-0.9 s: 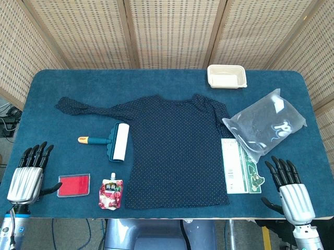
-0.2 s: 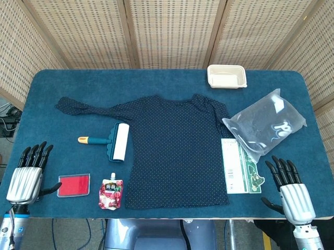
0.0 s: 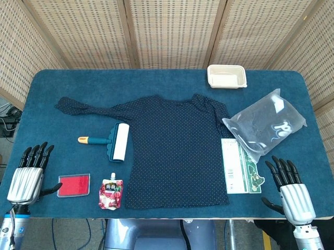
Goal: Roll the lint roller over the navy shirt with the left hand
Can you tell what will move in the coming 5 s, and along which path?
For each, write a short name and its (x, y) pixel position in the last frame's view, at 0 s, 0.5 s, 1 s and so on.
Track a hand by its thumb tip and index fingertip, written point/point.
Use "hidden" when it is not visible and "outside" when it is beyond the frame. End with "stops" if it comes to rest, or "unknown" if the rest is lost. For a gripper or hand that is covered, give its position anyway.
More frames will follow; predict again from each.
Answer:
teal lint roller with white roll: (109, 142) (109, 142) (109, 142) (109, 142) (109, 142) (109, 142) (109, 142) (112, 140) (117, 136) (126, 134) (130, 137)
left robot hand: (62, 183)/(53, 145) (64, 175)/(55, 140) (71, 161)/(69, 139) (74, 148)/(73, 133) (81, 146)/(81, 132) (91, 146)/(91, 133) (96, 147)/(97, 135) (98, 146)/(99, 135) (102, 140)/(104, 130) (111, 137)/(114, 129) (118, 139)/(121, 131)
right robot hand: (262, 198)/(266, 161) (264, 197)/(269, 160) (266, 196)/(271, 159) (266, 195)/(271, 158) (268, 193)/(273, 157) (271, 192)/(276, 156) (272, 191)/(278, 155) (271, 192)/(277, 155) (272, 192)/(278, 155) (274, 191)/(280, 155) (274, 190)/(282, 154)

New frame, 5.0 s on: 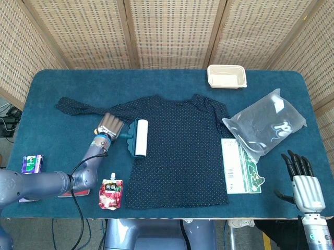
teal lint roller with white roll: (129, 137) (146, 141) (159, 145) (140, 141) (134, 139) (140, 140) (157, 144) (141, 139) (123, 134) (108, 136) (104, 137)
left robot hand: (116, 139)/(120, 130) (138, 143)/(141, 136) (154, 148)/(157, 141) (136, 144)/(138, 137) (129, 142)/(130, 135) (134, 143)/(136, 136) (151, 147)/(153, 140) (134, 142)/(136, 135) (110, 140)/(114, 130) (100, 139)/(106, 119) (97, 142)/(100, 113)
right robot hand: (275, 190)/(282, 154) (273, 192)/(280, 155) (272, 192)/(278, 155) (270, 194)/(276, 156) (269, 194)/(275, 157) (269, 193)/(275, 156) (270, 193)/(275, 156) (267, 195)/(271, 158) (265, 196)/(268, 159) (264, 197)/(267, 160) (268, 195)/(272, 158)

